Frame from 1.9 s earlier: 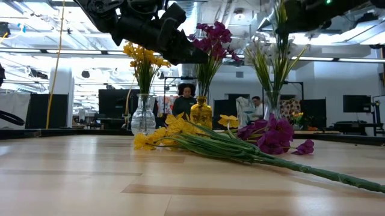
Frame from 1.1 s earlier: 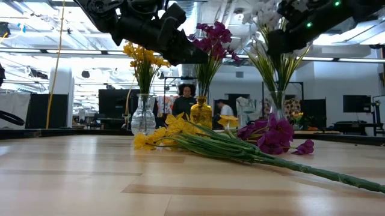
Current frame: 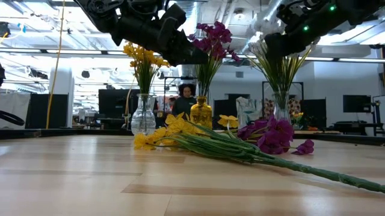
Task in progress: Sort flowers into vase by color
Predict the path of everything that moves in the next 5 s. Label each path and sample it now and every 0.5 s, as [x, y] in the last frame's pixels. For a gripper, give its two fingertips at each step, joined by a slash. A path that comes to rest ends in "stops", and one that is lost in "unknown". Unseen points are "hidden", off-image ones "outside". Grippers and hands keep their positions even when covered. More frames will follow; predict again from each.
robot's left gripper: [207, 61]/[208, 58] [207, 61]/[208, 58] [207, 61]/[208, 58] [207, 61]/[208, 58] [208, 59]/[209, 54] [203, 55]/[203, 49] [192, 38]/[191, 25] [177, 15]/outside [172, 9]/outside stops
robot's right gripper: [266, 57]/[272, 55] [263, 55]/[274, 54] [272, 53]/[281, 56] [276, 43]/[283, 48] [279, 26]/[283, 37] [288, 11]/[289, 29] [281, 7]/[281, 33] [291, 61]/[291, 88] [274, 135]/[278, 147] [242, 134]/[251, 144] [244, 136]/[253, 146]

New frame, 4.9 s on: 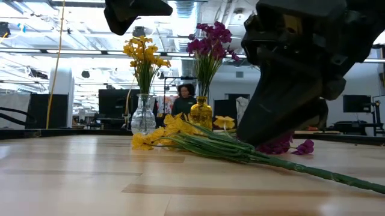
yellow flower bunch: [229, 150] [229, 150] [214, 148] [196, 146] [161, 100] [166, 44] [168, 18] [168, 0] stops
robot's left gripper: [172, 9]/outside [172, 9]/outside [172, 9]/outside outside outside outside outside outside [147, 4]/outside [153, 4]/outside outside
robot's right gripper: [243, 135]/[252, 145] [240, 133]/[250, 144] [221, 155]/[234, 164] [217, 155]/[219, 157] [199, 94]/[200, 95] [192, 34]/[192, 35] [178, 8]/[179, 9] outside stops

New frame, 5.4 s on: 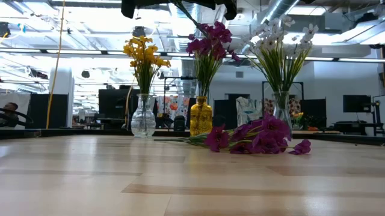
yellow flower bunch: [168, 0] [168, 0] [159, 1] [149, 2] [137, 17] [137, 36] [135, 39] [132, 38] [129, 37] [134, 45] [135, 51]
robot's left gripper: outside outside outside outside [144, 21]/[144, 21] [145, 40]/[145, 40] [143, 44]/[143, 44] [142, 47]/[142, 47] [134, 37]/[135, 37] [138, 46]/[138, 46] [138, 49]/[139, 49]
robot's right gripper: outside outside outside outside outside/[177, 4] outside/[177, 5] outside/[177, 8] stops

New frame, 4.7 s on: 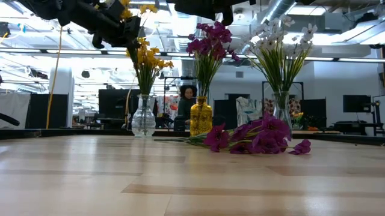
yellow flower bunch: [135, 48] [134, 52] [132, 58] [133, 57] [137, 60] [143, 66] [145, 68] [146, 66] [146, 66] stops
clear ribbed glass vase: [143, 118] [143, 118] [143, 118] [142, 118] [143, 118] [146, 118] [147, 118] [147, 118] [150, 118] [153, 119] [157, 119]
robot's left gripper: [140, 46]/[140, 46] [136, 50]/[137, 50] [132, 58]/[132, 58] [135, 56]/[136, 56] [138, 61]/[138, 61] [144, 71]/[145, 70] [144, 69]/[145, 69] [145, 68]/[145, 68] [142, 68]/[148, 68] stops
robot's right gripper: [169, 0]/[177, 9] [169, 0]/[177, 9] [169, 0]/[177, 9] [169, 0]/[177, 9] [169, 0]/[177, 9] [169, 2]/[177, 11] [169, 2]/[177, 11] [169, 2]/[177, 11] [169, 2]/[177, 11] [169, 2]/[177, 11] [172, 38]/[181, 46]

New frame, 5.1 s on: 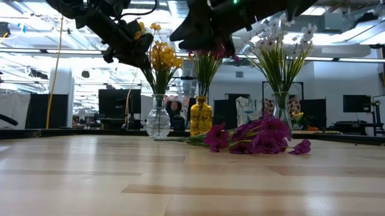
yellow flower bunch: [149, 65] [149, 64] [148, 62] [149, 60] [149, 61] [151, 68] [151, 73] [147, 72] [143, 71] stops
clear ribbed glass vase: [158, 119] [157, 118] [156, 118] [156, 118] [153, 118] [151, 118] [150, 118] stops
robot's left gripper: [145, 68]/[150, 67] [147, 67]/[148, 67] [145, 65]/[145, 65] [147, 63]/[148, 63] [148, 64]/[148, 64] [147, 73]/[148, 73] [151, 81]/[152, 81] [146, 71]/[152, 70] [134, 55]/[141, 53] [130, 38]/[135, 34] [116, 15]/[118, 8]
robot's right gripper: [172, 39]/[181, 47] [172, 38]/[180, 46] [172, 38]/[180, 46] [172, 37]/[180, 45] [172, 37]/[180, 45] [172, 36]/[180, 45] [172, 37]/[180, 46] [172, 37]/[180, 46] [172, 37]/[180, 46] [172, 36]/[180, 45] [171, 27]/[179, 37]

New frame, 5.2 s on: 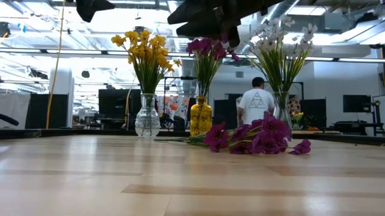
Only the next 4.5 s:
purple flower bunch: [248, 137] [248, 137] [248, 137] [248, 137] [248, 137] [248, 137] [249, 136] [249, 135] [249, 133] [247, 130]
robot's left gripper: [114, 8]/outside [135, 4]/outside [180, 27]/[172, 17] [214, 96]/[204, 99] [215, 129]/[203, 137] [214, 130]/[202, 139] [216, 130]/[203, 138] [219, 143]/[206, 151] [215, 146]/[208, 150] [217, 143]/[217, 143]
robot's right gripper: [171, 23]/[179, 34] outside/[203, 6] outside [274, 11]/[272, 22] [276, 14]/[274, 24] stops

